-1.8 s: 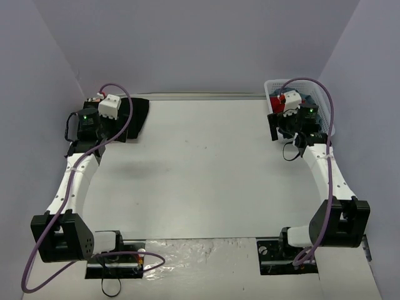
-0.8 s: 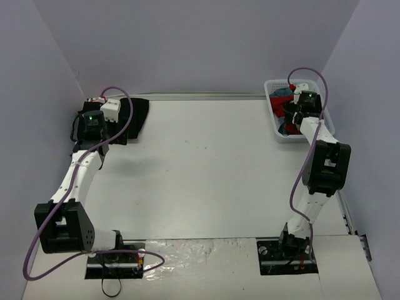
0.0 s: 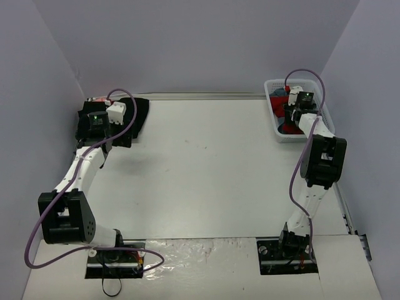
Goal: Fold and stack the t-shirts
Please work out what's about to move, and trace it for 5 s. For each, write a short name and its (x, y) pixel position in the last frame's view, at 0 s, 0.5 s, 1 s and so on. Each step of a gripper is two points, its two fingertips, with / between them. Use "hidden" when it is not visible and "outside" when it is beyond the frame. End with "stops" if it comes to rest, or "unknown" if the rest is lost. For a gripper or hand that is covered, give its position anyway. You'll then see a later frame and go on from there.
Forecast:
red t-shirt: (289, 114) (289, 115) (290, 113) (278, 105) (256, 101) (219, 136) (194, 166) stops
blue-grey t-shirt: (296, 111) (296, 112) (295, 118) (291, 122) stops
right gripper: (288, 123)/(294, 123) (291, 124)/(293, 124) (292, 108)/(294, 108) (278, 81)/(280, 81) (250, 68)/(252, 68) (228, 108)/(236, 103) (240, 140)/(252, 133) (264, 142)/(275, 138) (273, 147)/(281, 144) (278, 146)/(283, 144) (283, 144)/(286, 143)

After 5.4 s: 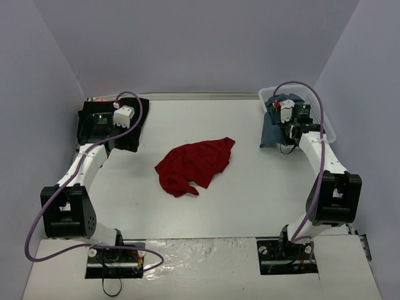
red t-shirt: (194, 166) (194, 166) (194, 166) (194, 166) (194, 166) (194, 166) (194, 166) (196, 165) (202, 164) (208, 162) (211, 161)
left gripper: (135, 151)/(121, 149) (135, 151)/(121, 149) (135, 151)/(121, 149) (137, 152)/(122, 149) (138, 153)/(124, 149) (138, 153)/(124, 150) (138, 154)/(124, 150) (138, 154)/(125, 150) (141, 155)/(128, 151) (143, 156)/(130, 151) (156, 166)/(146, 160)
right gripper: (287, 142)/(289, 141) (294, 128)/(296, 128) (296, 127)/(301, 128) (283, 127)/(295, 127) (249, 142)/(261, 138) (229, 158)/(240, 157) (209, 174)/(220, 176) (202, 178)/(213, 183) (226, 158)/(233, 161) (250, 139)/(254, 139) (263, 128)/(265, 128)

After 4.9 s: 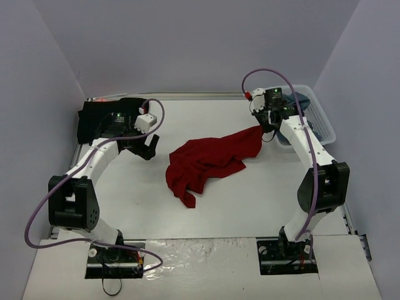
red t-shirt: (211, 161) (211, 161) (211, 161) (213, 145) (208, 135) (207, 126) (214, 136) (220, 165) (216, 175) stops
left gripper: (149, 159)/(138, 152) (175, 186)/(168, 181) (173, 184)/(171, 182) (157, 145)/(155, 143) (146, 137)/(144, 135) (139, 127)/(137, 125) (141, 139)/(139, 138) (147, 160)/(144, 160) (156, 174)/(145, 174) (174, 183)/(163, 180) (188, 210)/(178, 206)
right gripper: (262, 127)/(264, 127) (263, 129)/(265, 129) (264, 132)/(266, 132) (272, 118)/(274, 118) (281, 102)/(283, 102) (290, 93)/(292, 93) (301, 93)/(303, 93) (294, 98)/(296, 98) (274, 120)/(276, 120) (272, 122)/(274, 122) (264, 127)/(266, 127)

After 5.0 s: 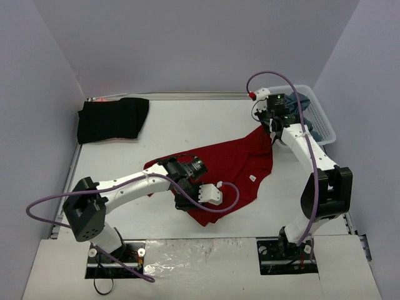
red t-shirt: (216, 176) (216, 176) (216, 176) (216, 176) (216, 176) (215, 174) (211, 169) (210, 163) (207, 163) stops
left gripper: (188, 209)/(177, 206) (200, 218)/(190, 213) (207, 225)/(196, 223) (208, 227)/(199, 225) (205, 222)/(201, 221) (190, 181)/(188, 180) (168, 141)/(166, 140) (157, 130)/(155, 129) (156, 128)/(154, 128) (156, 132)/(154, 131) (158, 135)/(156, 134)
right gripper: (264, 127)/(266, 127) (264, 129)/(266, 129) (263, 131)/(265, 131) (262, 133)/(264, 133) (262, 133)/(264, 133) (264, 131)/(266, 131) (267, 124)/(269, 124) (267, 116)/(269, 116) (263, 113)/(265, 113) (245, 111)/(247, 111) (239, 118)/(244, 117)

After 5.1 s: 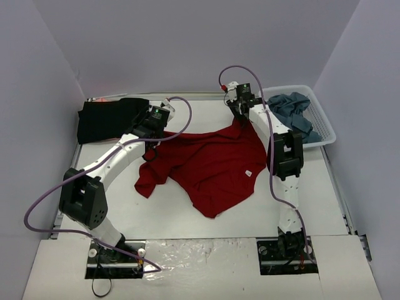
red t-shirt: (206, 166) (206, 166) (206, 166) (206, 166) (206, 166) (206, 161) (210, 134) (207, 135) (206, 133) (206, 125) (203, 118)
left gripper: (158, 135)/(156, 134) (159, 137)/(157, 136) (159, 137)/(157, 136) (159, 138)/(157, 137) (159, 139)/(157, 138) (152, 126)/(150, 126) (136, 113)/(134, 112) (107, 106)/(105, 106) (114, 97)/(112, 97) (135, 87)/(133, 87) (114, 98)/(112, 97)
right gripper: (238, 119)/(244, 118) (251, 127)/(260, 125) (251, 131)/(261, 127) (252, 132)/(261, 129) (253, 133)/(261, 130) (259, 126)/(261, 126) (278, 99)/(280, 99) (301, 96)/(303, 96) (294, 87)/(296, 87) (275, 76)/(277, 76) (288, 91)/(290, 91)

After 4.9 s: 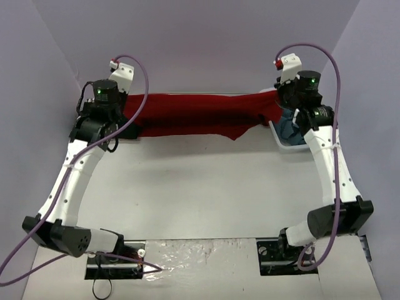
red t-shirt: (202, 114) (203, 134) (210, 165) (209, 159) stops
left gripper: (126, 98)/(124, 97) (70, 96)/(68, 96) (139, 102)/(137, 101) (151, 122)/(137, 123) (147, 138)/(133, 138) (149, 174)/(137, 171) (148, 200)/(136, 203) (145, 204)/(134, 209) (140, 200)/(134, 201) (137, 194)/(135, 193) (138, 185)/(136, 184)
right gripper: (278, 93)/(280, 93) (328, 84)/(330, 84) (269, 98)/(271, 98) (258, 115)/(271, 112) (258, 131)/(271, 127) (258, 165)/(270, 159) (263, 172)/(275, 166) (264, 173)/(276, 167) (268, 178)/(279, 170) (270, 186)/(280, 181) (264, 196)/(275, 200)

